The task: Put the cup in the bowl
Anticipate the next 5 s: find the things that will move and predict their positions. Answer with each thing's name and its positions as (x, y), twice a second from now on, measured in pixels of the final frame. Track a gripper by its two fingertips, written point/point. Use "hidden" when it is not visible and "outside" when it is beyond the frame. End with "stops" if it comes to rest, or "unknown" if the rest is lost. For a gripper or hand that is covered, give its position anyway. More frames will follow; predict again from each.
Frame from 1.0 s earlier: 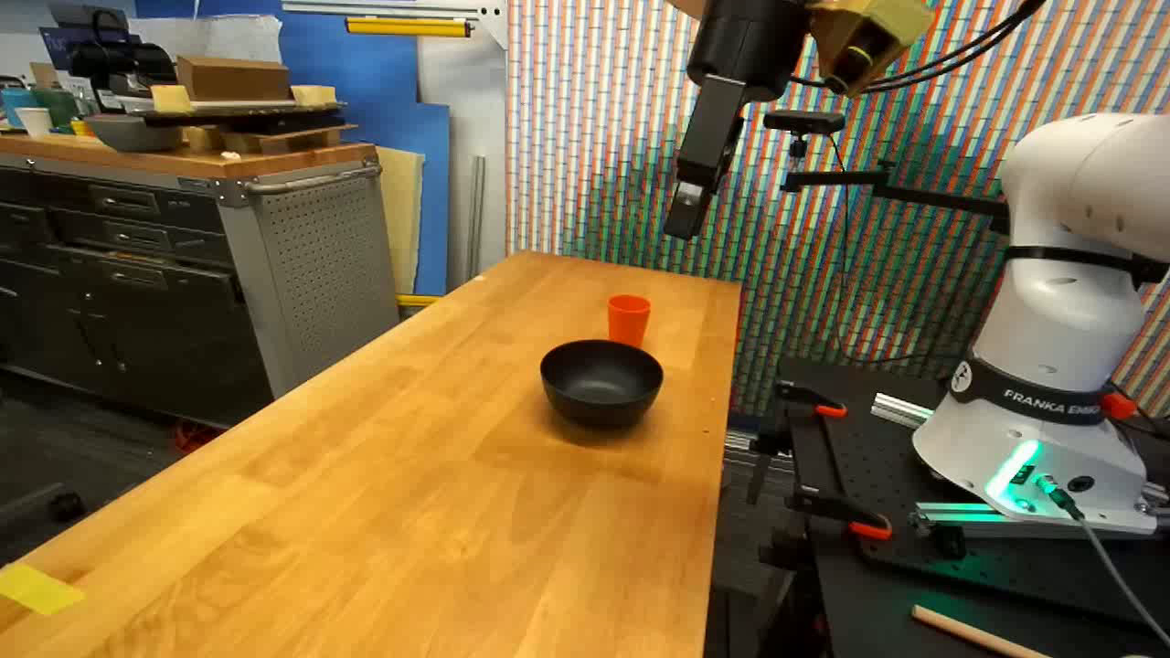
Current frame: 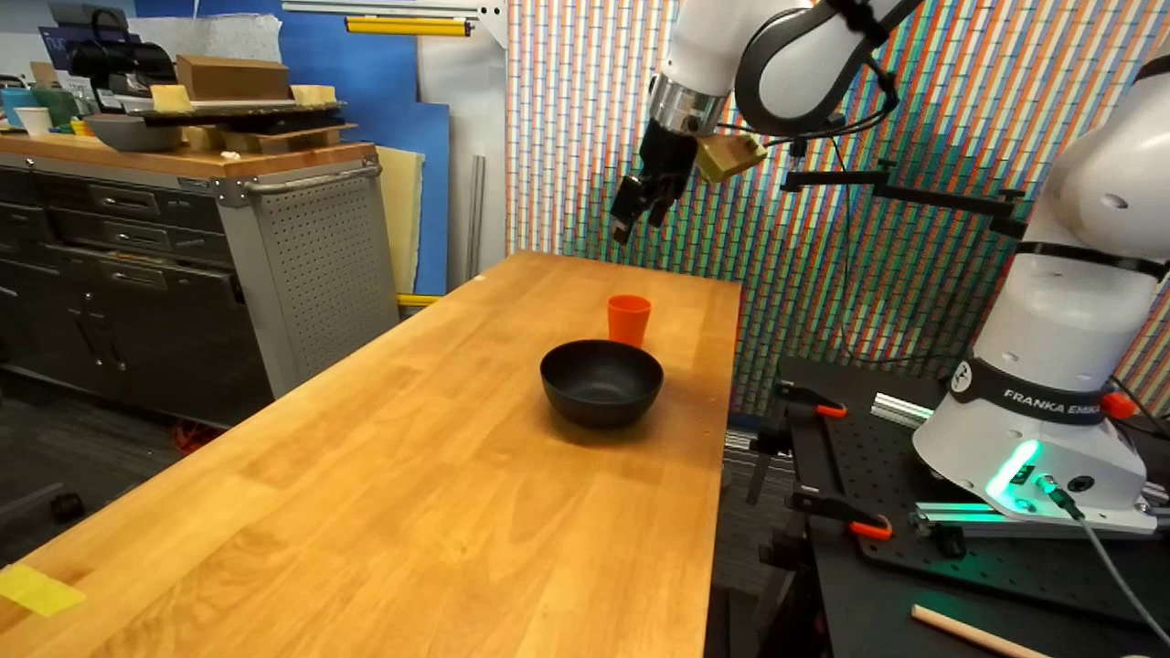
orange plastic cup: (627, 322) (627, 322) (627, 322) (627, 322) (627, 322) (627, 320) (621, 300) (636, 301) (654, 340) (631, 357) (614, 350)
gripper: (649, 224)/(619, 241) (658, 255)/(622, 271) (641, 285)/(600, 297) (642, 282)/(601, 292) (644, 297)/(601, 304) (642, 303)/(607, 307) (636, 286)/(600, 290) (643, 263)/(605, 270) (660, 309)/(625, 325) (635, 326)/(601, 341) (617, 318)/(585, 333)

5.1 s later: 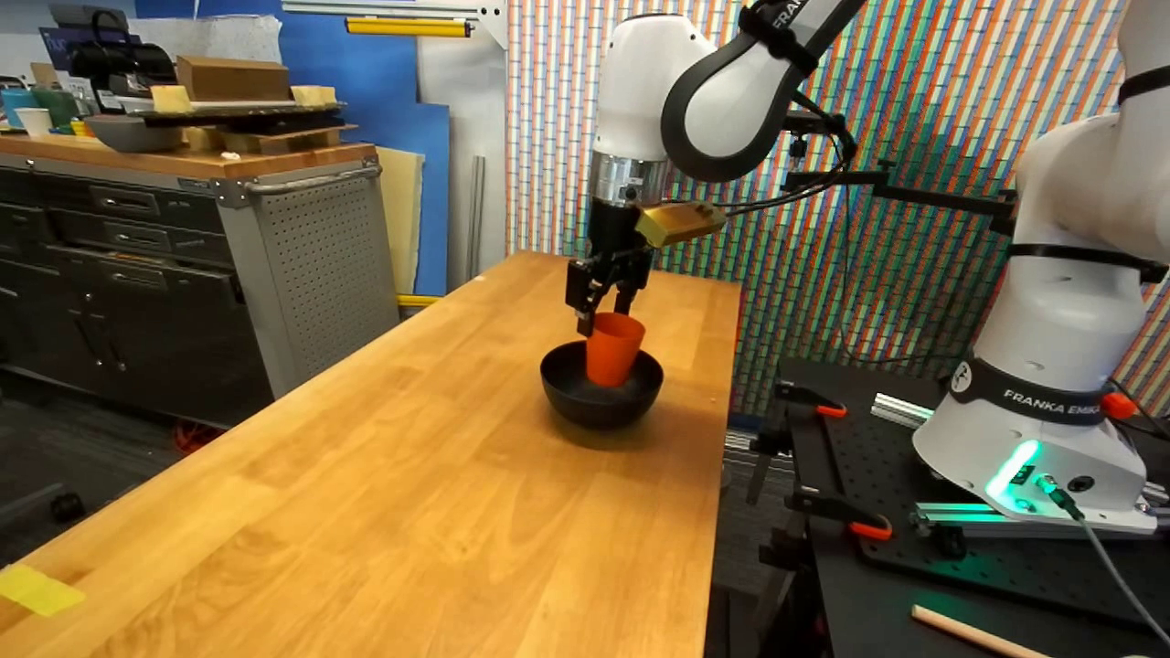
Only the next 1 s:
orange plastic cup: (612, 349) (592, 367) (592, 369)

